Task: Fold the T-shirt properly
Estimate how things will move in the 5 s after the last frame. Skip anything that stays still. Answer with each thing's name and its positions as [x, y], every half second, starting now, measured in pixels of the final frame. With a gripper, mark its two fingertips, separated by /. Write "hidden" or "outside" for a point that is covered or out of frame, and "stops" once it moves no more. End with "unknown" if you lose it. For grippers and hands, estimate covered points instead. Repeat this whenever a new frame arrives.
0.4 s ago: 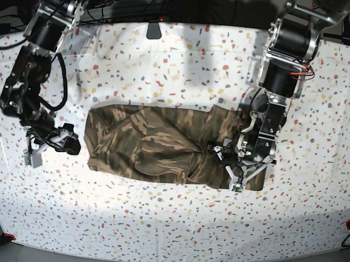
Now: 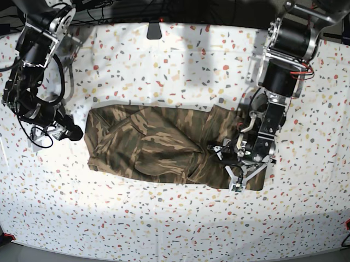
camouflage T-shirt: [175, 146] [190, 145] [205, 145] [220, 144] [225, 144] [231, 144] [232, 144] [232, 144] [232, 143] [234, 136] [236, 130]
robot's left gripper: [235, 155]/[223, 151] [234, 155]/[223, 151] [235, 154]/[223, 150] [270, 185]/[257, 179] [307, 127]/[295, 122] [306, 124]/[294, 119] [306, 123]/[295, 118] [298, 154]/[284, 150] [258, 118]/[245, 114] [269, 127]/[257, 122] [271, 143]/[259, 138]
robot's right gripper: [80, 144]/[73, 141] [113, 152]/[106, 148] [142, 171]/[141, 170] [183, 185]/[182, 185] [229, 184]/[228, 184] [258, 175]/[249, 179] [283, 189]/[273, 193] [242, 221]/[227, 231] [227, 182]/[213, 192] [217, 151]/[204, 158] [222, 102]/[210, 113]

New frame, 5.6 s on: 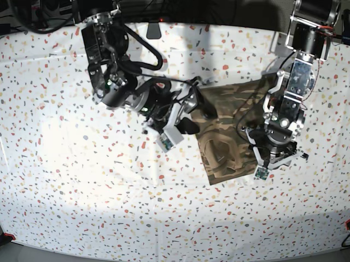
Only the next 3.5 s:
robot's left gripper: [272, 160]/[259, 155] [264, 137]/[252, 132] [255, 171]/[242, 165] [303, 139]/[290, 134] [305, 42]/[293, 35] outside outside outside
robot's right gripper: [222, 118]/[208, 134] [193, 128]/[177, 141] [190, 131]/[174, 142] [148, 102]/[132, 115] [110, 13]/[93, 22] outside [113, 11]/[102, 7] [112, 22]/[100, 19]

